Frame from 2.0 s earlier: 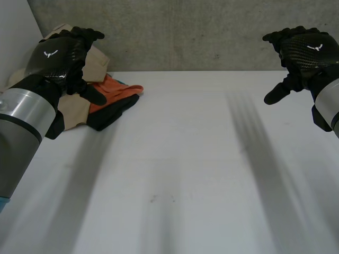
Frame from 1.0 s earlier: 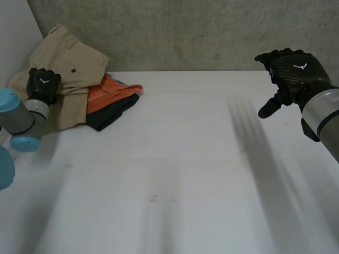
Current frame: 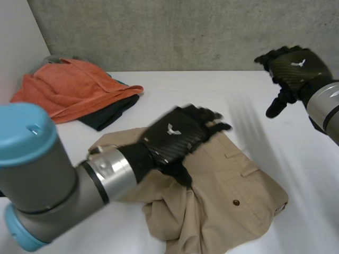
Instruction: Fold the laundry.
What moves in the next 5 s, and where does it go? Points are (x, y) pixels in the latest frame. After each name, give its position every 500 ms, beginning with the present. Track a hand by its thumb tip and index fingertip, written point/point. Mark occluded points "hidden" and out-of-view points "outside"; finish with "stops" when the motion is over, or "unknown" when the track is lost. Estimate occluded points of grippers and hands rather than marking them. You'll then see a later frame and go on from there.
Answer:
khaki shorts: (191, 185) (191, 185) (188, 182) (186, 178) (205, 125) (208, 73) (190, 116) (192, 157) (200, 150) (201, 143) (202, 144)
left robot hand: (189, 184)/(229, 127) (110, 140)/(120, 92) (115, 124)/(126, 88) (120, 108)/(132, 83) (118, 107)/(129, 87) outside (133, 136)/(144, 115) (133, 181)/(145, 163) (154, 115)/(163, 94) (162, 112)/(175, 77) (150, 135)/(165, 84)
right robot hand: (269, 115)/(256, 60) (222, 132)/(199, 92) (209, 132)/(192, 102) (195, 132)/(185, 113) (242, 72)/(235, 56) outside (244, 125)/(230, 106) (260, 179)/(241, 161) (257, 139)/(242, 115) (258, 126)/(247, 92) (257, 167)/(248, 146)

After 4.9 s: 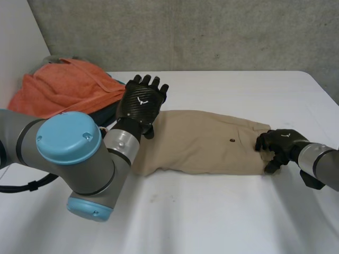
khaki shorts: (201, 143) (206, 146) (209, 149) (210, 153) (210, 156) (218, 145) (230, 124) (263, 118) (296, 112) (322, 107) (322, 107)
left robot hand: (150, 137)/(166, 86) (146, 131)/(162, 77) (149, 130)/(166, 75) (163, 139)/(182, 85) (177, 147)/(198, 94) (182, 152)/(205, 99) (181, 154)/(205, 99) (158, 124)/(176, 70) (134, 95)/(147, 41) (111, 77)/(119, 27) (87, 106)/(96, 75)
right robot hand: (267, 170)/(257, 148) (217, 156)/(210, 140) (197, 148)/(191, 132) (222, 152)/(214, 124) (247, 156)/(238, 116) (256, 144)/(248, 108) (255, 121)/(249, 101) (270, 117)/(264, 87) (286, 112)/(278, 74) (293, 117)/(282, 72) (267, 157)/(246, 112)

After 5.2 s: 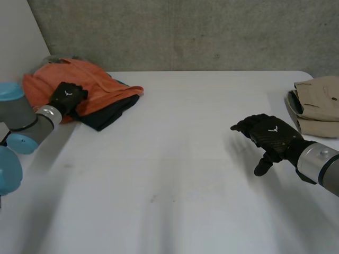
orange towel: (69, 94) (101, 104) (140, 125) (190, 176) (189, 170) (195, 141) (202, 152) (196, 153) (194, 152) (191, 153) (189, 156)
left robot hand: (77, 117)/(86, 94) (122, 108)/(133, 85) (159, 112)/(174, 83) (155, 157)/(179, 107) (127, 154)/(143, 114) (128, 106)/(142, 75) (130, 120)/(141, 95) (128, 137)/(140, 95) (126, 160)/(139, 125) (123, 167)/(136, 140) (113, 167)/(127, 136)
right robot hand: (257, 174)/(232, 128) (262, 162)/(241, 115) (264, 154)/(245, 108) (257, 175)/(230, 130) (250, 204)/(210, 166) (264, 150)/(239, 122) (247, 127)/(225, 105) (255, 145)/(239, 104) (239, 187)/(223, 143) (228, 186)/(214, 156) (242, 189)/(222, 165)

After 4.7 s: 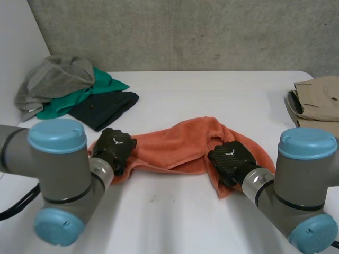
orange towel: (188, 153) (190, 158) (190, 158) (190, 158) (183, 145) (184, 90) (187, 26) (205, 118) (201, 143) stops
left robot hand: (121, 168)/(134, 144) (108, 166)/(122, 131) (115, 155)/(129, 125) (121, 165)/(136, 134) (113, 133)/(125, 110) (111, 89)/(120, 67) (110, 46)/(117, 21) (127, 128)/(140, 101) (123, 137)/(134, 111) (121, 136)/(131, 111) (101, 137)/(111, 113)
right robot hand: (222, 180)/(211, 157) (254, 196)/(229, 171) (234, 192)/(219, 147) (226, 165)/(221, 130) (244, 124)/(237, 101) (263, 78)/(256, 57) (282, 31)/(274, 11) (274, 114)/(252, 88) (276, 174)/(265, 139) (270, 182)/(265, 153) (322, 145)/(305, 123)

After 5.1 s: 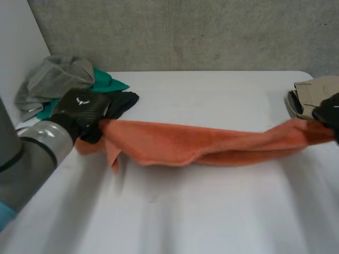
orange towel: (204, 144) (197, 141) (191, 138) (185, 135) (186, 135) (186, 135) (186, 135) (200, 166) (201, 149) (206, 148) (211, 149)
left robot hand: (96, 138)/(106, 114) (102, 142)/(115, 116) (108, 147)/(124, 118) (115, 152)/(132, 121) (121, 161)/(133, 128) (128, 170)/(135, 135) (127, 148)/(132, 126) (61, 201)/(78, 169) (93, 148)/(102, 127) (116, 137)/(128, 105) (113, 153)/(125, 109)
right robot hand: (336, 135)/(316, 115) (318, 135)/(302, 114) (300, 134)/(287, 114) (285, 135)/(276, 115) (285, 143)/(275, 122) (284, 151)/(274, 129) (286, 151)/(274, 130) (338, 176)/(323, 160) (307, 133)/(298, 117) (295, 124)/(289, 99) (317, 160)/(305, 132)

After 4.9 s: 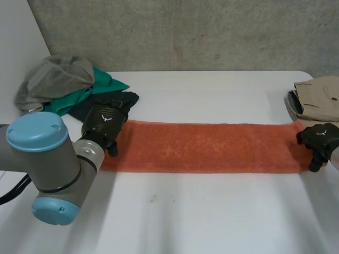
orange towel: (206, 148) (235, 155) (217, 157) (203, 156) (198, 156) (196, 157) (194, 156) (186, 158) (185, 160) (183, 159) (182, 156)
left robot hand: (114, 155)/(126, 111) (108, 148)/(121, 99) (116, 149)/(130, 97) (120, 151)/(135, 97) (134, 142)/(149, 88) (163, 150)/(177, 106) (182, 174)/(197, 143) (161, 192)/(176, 152) (164, 188)/(174, 147) (174, 164)/(192, 114) (178, 153)/(203, 99)
right robot hand: (313, 169)/(299, 139) (335, 123)/(326, 102) (278, 151)/(257, 118) (232, 154)/(213, 127) (220, 145)/(206, 108) (226, 152)/(214, 104) (231, 163)/(218, 117) (209, 176)/(192, 135) (211, 178)/(195, 137) (207, 191)/(185, 148) (201, 187)/(180, 152)

